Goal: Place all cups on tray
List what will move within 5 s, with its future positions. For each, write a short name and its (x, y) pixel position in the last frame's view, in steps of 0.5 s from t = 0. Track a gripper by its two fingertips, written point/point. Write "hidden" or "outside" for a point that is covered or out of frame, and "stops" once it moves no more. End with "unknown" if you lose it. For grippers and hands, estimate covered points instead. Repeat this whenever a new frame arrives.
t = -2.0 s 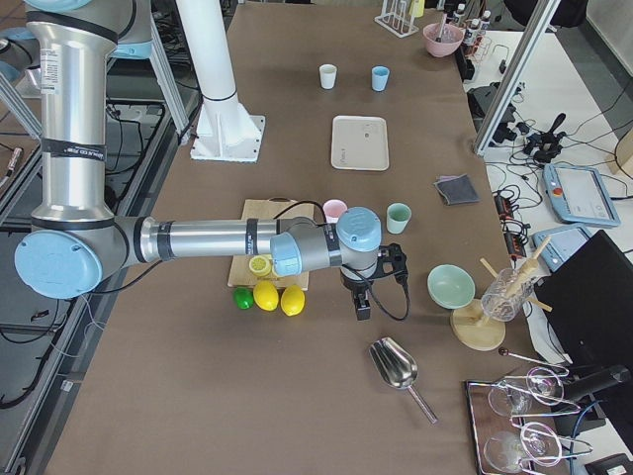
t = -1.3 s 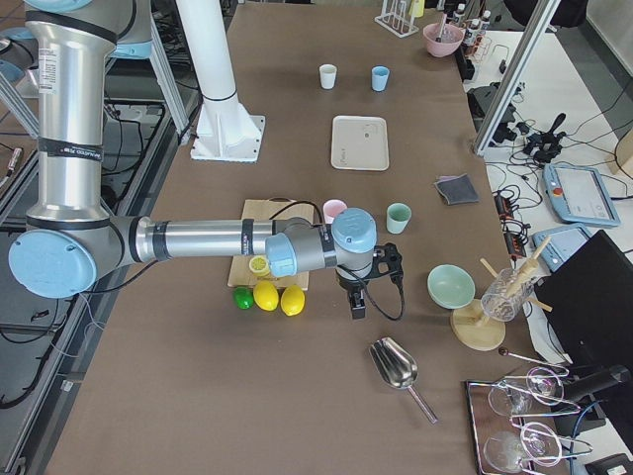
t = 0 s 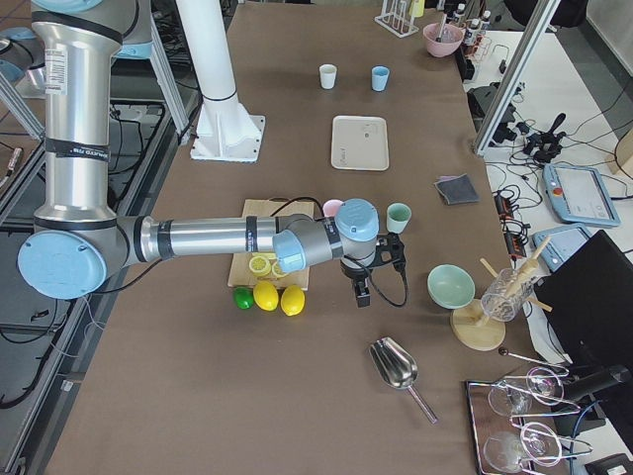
pink cup: (334, 215) (334, 215) (334, 215) (334, 215) (335, 213) (342, 194) (350, 169) (355, 150) stops
white cup: (327, 76) (327, 76) (327, 76) (327, 76) (327, 76) (327, 76) (327, 76) (329, 77) (335, 81) (342, 85) (346, 95)
robot's left gripper: outside outside outside outside (345, 4)/(344, 8) (341, 23)/(342, 28) (334, 44)/(334, 51) (328, 60)/(328, 66) (331, 70)/(331, 71) (339, 75)/(339, 75) (353, 94)/(353, 95)
robot's right gripper: (354, 268)/(361, 299) (353, 232)/(356, 260) (341, 204)/(344, 229) (338, 214)/(339, 233) (332, 220)/(333, 222) (339, 200)/(339, 200) (352, 168)/(352, 169) (355, 154)/(355, 155) (352, 151)/(352, 152) stops

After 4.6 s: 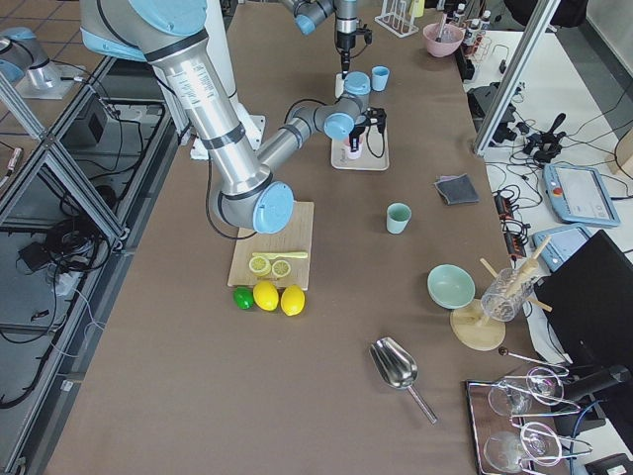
green cup: (398, 218) (398, 218) (398, 218) (398, 218) (398, 218) (398, 218) (395, 208) (389, 185) (383, 162) (378, 153) (373, 153)
white cup: (343, 86) (347, 98) (350, 110) (352, 117) (352, 117) (352, 117) (352, 117) hidden hidden hidden hidden
robot's left gripper: (343, 78)/(344, 79) (354, 98)/(354, 98) (355, 106)/(355, 107) (359, 93)/(361, 102) (374, 72)/(374, 82) (376, 68)/(376, 79) (383, 52)/(380, 64) (382, 50)/(380, 61) (382, 58)/(380, 67) (379, 62)/(378, 69) (381, 69)/(381, 70)
robot's right gripper: (353, 150)/(353, 150) (353, 145)/(353, 154) (372, 145)/(373, 166) (396, 180)/(398, 202) (400, 209)/(403, 231) (397, 218)/(398, 239) (395, 220)/(395, 223) (396, 183)/(396, 184) (382, 157)/(382, 157) (375, 155)/(375, 155) (369, 153)/(369, 155)

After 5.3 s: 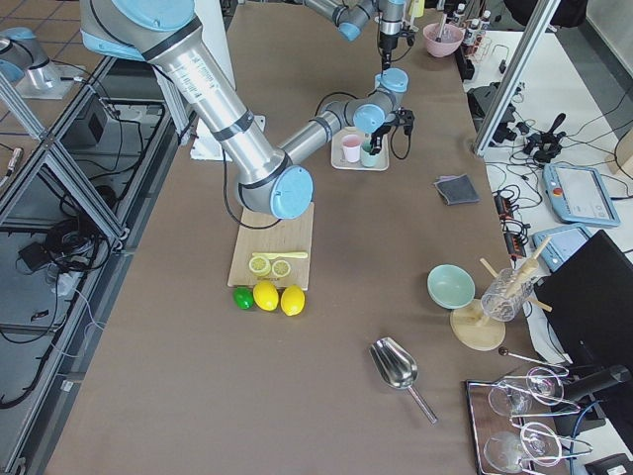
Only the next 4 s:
blue cup: (383, 85) (377, 103) (374, 116) stops
robot's left gripper: (383, 77)/(383, 77) (378, 97)/(378, 97) (374, 107)/(374, 107) (384, 79)/(385, 87) (390, 41)/(389, 50) (380, 9)/(376, 17) outside outside outside
robot's right gripper: (372, 144)/(372, 154) (384, 142)/(384, 163) (387, 155)/(388, 175) (398, 162)/(399, 184) (409, 203)/(415, 227) (400, 265)/(409, 294) (372, 299)/(381, 332) (365, 302)/(373, 336) (362, 308)/(370, 342)

